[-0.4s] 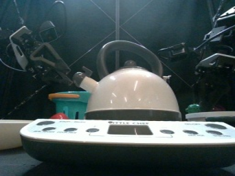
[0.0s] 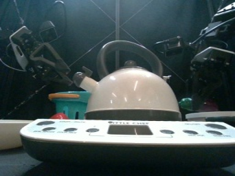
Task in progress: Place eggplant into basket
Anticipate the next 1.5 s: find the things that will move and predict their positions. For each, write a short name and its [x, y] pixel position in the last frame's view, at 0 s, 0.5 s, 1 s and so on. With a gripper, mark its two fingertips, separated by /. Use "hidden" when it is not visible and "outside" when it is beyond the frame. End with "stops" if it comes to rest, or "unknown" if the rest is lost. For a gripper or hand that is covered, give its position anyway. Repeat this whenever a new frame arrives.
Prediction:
purple toy eggplant: [201, 107] [156, 73] [120, 70] [113, 82]
right gripper: [198, 111]/[194, 108] [156, 78]/[153, 74] [115, 75]/[115, 71] [110, 86]/[110, 82]

